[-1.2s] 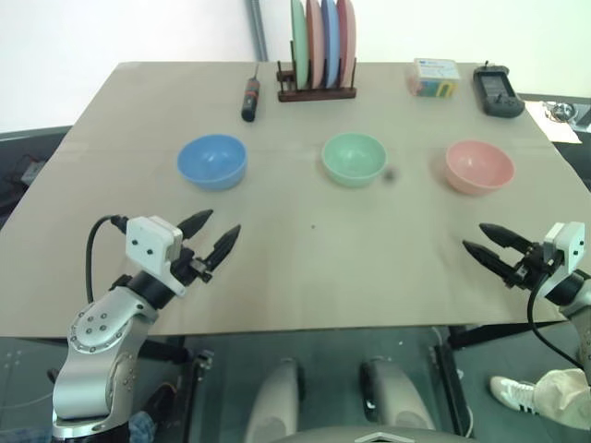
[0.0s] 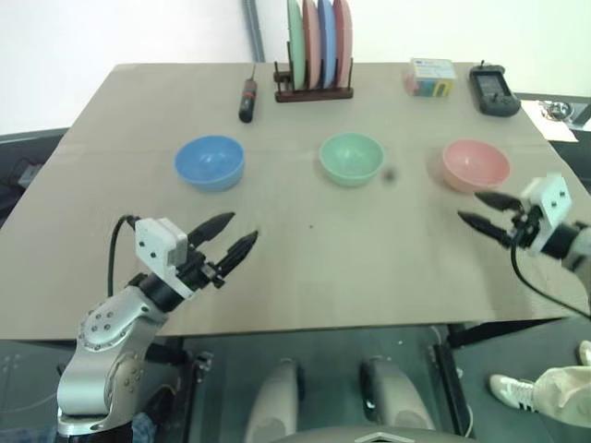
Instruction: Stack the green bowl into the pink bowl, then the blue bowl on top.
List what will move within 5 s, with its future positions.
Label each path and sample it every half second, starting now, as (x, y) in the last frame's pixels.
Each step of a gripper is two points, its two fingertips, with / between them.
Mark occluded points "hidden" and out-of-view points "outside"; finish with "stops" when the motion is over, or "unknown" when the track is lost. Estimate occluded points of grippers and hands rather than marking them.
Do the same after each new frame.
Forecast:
pink bowl: (478, 167) (477, 166) (476, 166) (441, 170) (372, 198) (344, 227) (344, 227) (344, 229) (344, 231) (347, 232) (350, 232)
green bowl: (353, 160) (353, 160) (353, 160) (350, 159) (346, 157) (346, 157) (346, 157) (350, 154) (354, 154) (353, 186) (352, 217)
left gripper: (235, 212)/(259, 230) (252, 206)/(275, 230) (266, 202)/(288, 235) (272, 202)/(294, 241) (266, 206)/(287, 246) (249, 204)/(273, 241) (217, 193)/(250, 225) (188, 185)/(229, 213) (186, 182)/(227, 210) (195, 176)/(233, 204) (205, 170)/(240, 197)
right gripper: (474, 193)/(457, 211) (469, 172)/(453, 192) (463, 170)/(450, 188) (434, 179)/(423, 197) (375, 209)/(372, 234) (342, 197)/(349, 238) (339, 155)/(338, 193) (338, 163)/(332, 183) (342, 161)/(337, 179) (350, 160)/(348, 195) (358, 159)/(359, 211)

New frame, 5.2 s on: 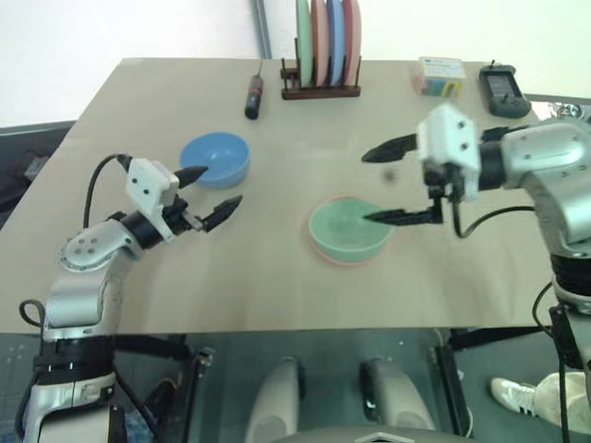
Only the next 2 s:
blue bowl: (216, 160) (216, 160) (216, 160) (240, 139) (355, 162)
left gripper: (209, 167)/(243, 195) (220, 162)/(245, 184) (230, 167)/(244, 182) (254, 158)/(268, 168) (345, 193)/(356, 212)
right gripper: (361, 159)/(363, 217) (449, 127)/(427, 176) (460, 125)/(435, 174) (454, 129)/(430, 179) (438, 168)/(428, 224)

